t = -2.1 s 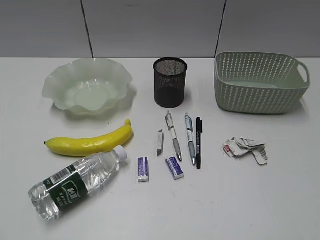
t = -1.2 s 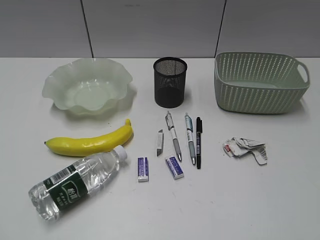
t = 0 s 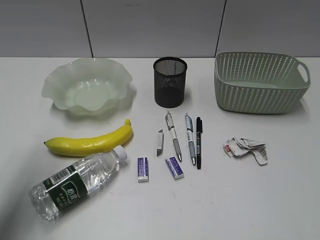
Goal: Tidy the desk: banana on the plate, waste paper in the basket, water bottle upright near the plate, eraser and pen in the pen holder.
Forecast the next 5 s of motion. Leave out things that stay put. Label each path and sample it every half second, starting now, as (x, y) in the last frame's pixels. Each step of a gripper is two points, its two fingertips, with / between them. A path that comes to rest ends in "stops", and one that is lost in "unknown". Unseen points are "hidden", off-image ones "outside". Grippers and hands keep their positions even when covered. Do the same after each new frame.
yellow banana: (91, 143) (91, 143) (91, 143) (92, 141) (104, 122) (92, 46) (86, 51) (92, 70) (94, 79) stops
robot's left gripper: outside (34, 116)/(44, 125) (58, 129)/(64, 146) (68, 143)/(71, 159) (85, 129)/(87, 141) (77, 60)/(85, 70) (77, 74)/(87, 81) (79, 66)/(92, 75) (38, 24)/(56, 29) outside outside

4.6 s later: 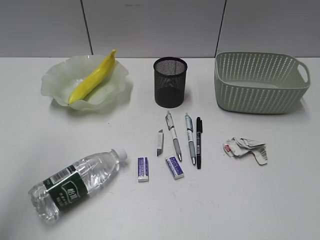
crumpled waste paper: (246, 149) (246, 149) (246, 149) (246, 149) (246, 149) (245, 140) (248, 81) (252, 51) (235, 85) (238, 91) (238, 91)
robot's right gripper: outside outside outside (289, 161)/(304, 135) (246, 152)/(259, 135) (246, 155)/(248, 152) (247, 72)/(250, 69) (254, 62)/(262, 58) (254, 53)/(278, 47) outside outside

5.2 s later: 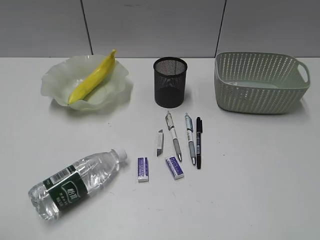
water bottle with green label: (77, 183) (77, 183) (77, 183) (77, 182) (78, 179) (81, 157) (80, 140) (70, 132) (59, 123) (59, 118) (60, 118)
robot's left gripper: outside outside (63, 114)/(80, 125) (83, 149)/(98, 169) (91, 163)/(104, 179) (93, 148)/(107, 164) (81, 116)/(99, 130) (68, 108)/(90, 117) (43, 101)/(66, 108) (52, 102)/(75, 107) (48, 94)/(75, 100)

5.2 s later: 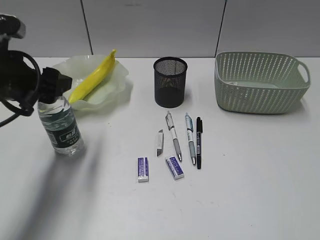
black marker pen: (199, 143) (199, 143) (199, 143) (199, 143) (199, 143) (199, 143) (199, 143) (202, 143) (209, 130) (208, 92) (185, 19)
robot's left gripper: (42, 80)/(70, 86) outside outside outside stops
robot's right gripper: outside outside outside (282, 116)/outside outside (236, 104)/(262, 104) (200, 119)/(220, 120) (197, 138)/(216, 139) (207, 143)/(211, 143) (206, 81)/(210, 81) (182, 8)/(186, 8)

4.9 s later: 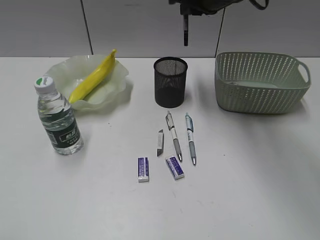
black marker pen: (186, 17) (177, 29) (174, 55) (172, 72) (171, 74) (171, 74) (171, 74) (171, 74) (171, 74) (171, 74) hidden
robot's left gripper: outside outside outside outside outside outside outside outside (33, 17)/(45, 4) (183, 75)/(202, 69) (187, 115)/(204, 111)
robot's right gripper: (185, 12)/(188, 11) (176, 30)/(179, 30) (170, 48)/(173, 48) (168, 59)/(187, 55) (214, 48)/(235, 42) (319, 97)/outside outside outside stops

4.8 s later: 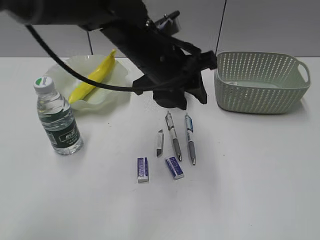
light blue and grey pen: (190, 139) (190, 139) (190, 139) (195, 128) (187, 75) (181, 27) (175, 12) (160, 1) (169, 1) (177, 8) (174, 26)
robot's left gripper: (186, 106)/(204, 101) (188, 127)/(204, 125) (182, 131)/(197, 131) (192, 137)/(195, 137) (194, 63)/(198, 63) (184, 25)/(188, 25) (183, 6)/(187, 6) outside outside (178, 0)/(182, 1) (179, 24)/(182, 24)

